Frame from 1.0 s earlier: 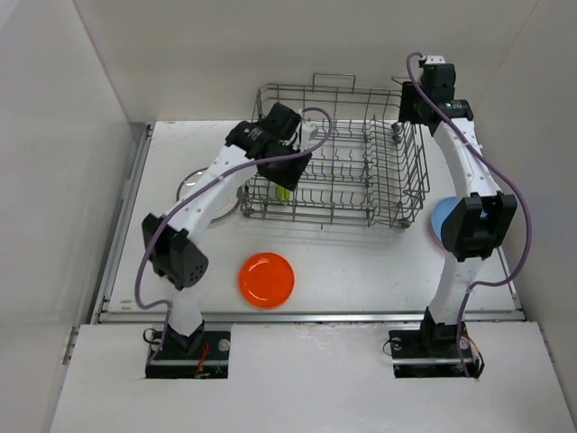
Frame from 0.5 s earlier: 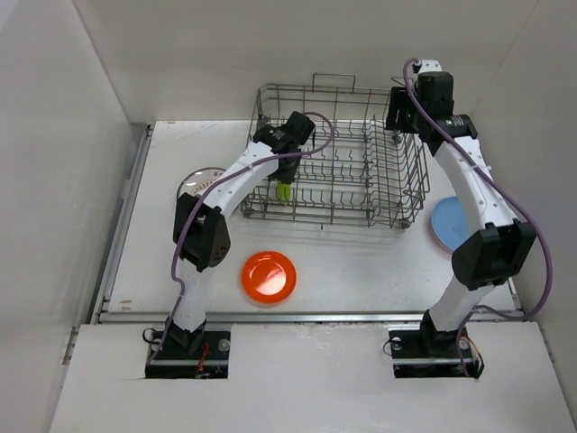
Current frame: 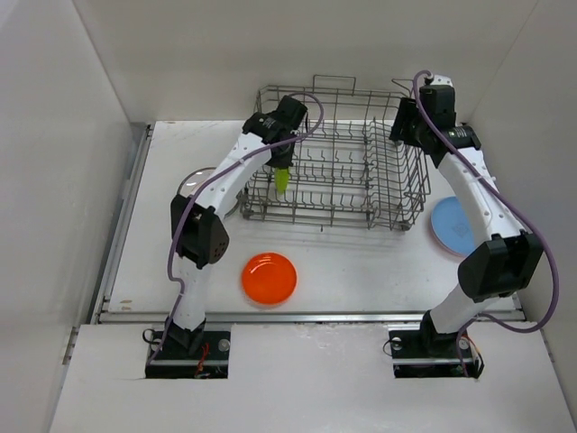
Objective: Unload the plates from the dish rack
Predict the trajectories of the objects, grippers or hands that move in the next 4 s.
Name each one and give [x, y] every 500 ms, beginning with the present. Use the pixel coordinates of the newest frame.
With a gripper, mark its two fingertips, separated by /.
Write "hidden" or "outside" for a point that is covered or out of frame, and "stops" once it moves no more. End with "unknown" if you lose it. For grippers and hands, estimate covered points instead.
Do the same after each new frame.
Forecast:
green plate: [282, 171] [280, 160] [271, 147] [263, 203] [262, 268] [268, 278] stops
robot's left gripper: [277, 166]/[281, 167] [269, 155]/[272, 156] [259, 143]/[262, 144] [259, 195]/[261, 196] [256, 253]/[257, 255] [254, 245]/[263, 263] [174, 162]/[213, 173] [94, 199]/[138, 186] [90, 214]/[137, 197]
robot's right gripper: [395, 131]/[417, 136] [400, 130]/[422, 137] [400, 141]/[422, 147] [397, 145]/[419, 151] [397, 147]/[419, 154] [398, 148]/[419, 154] [457, 128]/[490, 146] outside outside

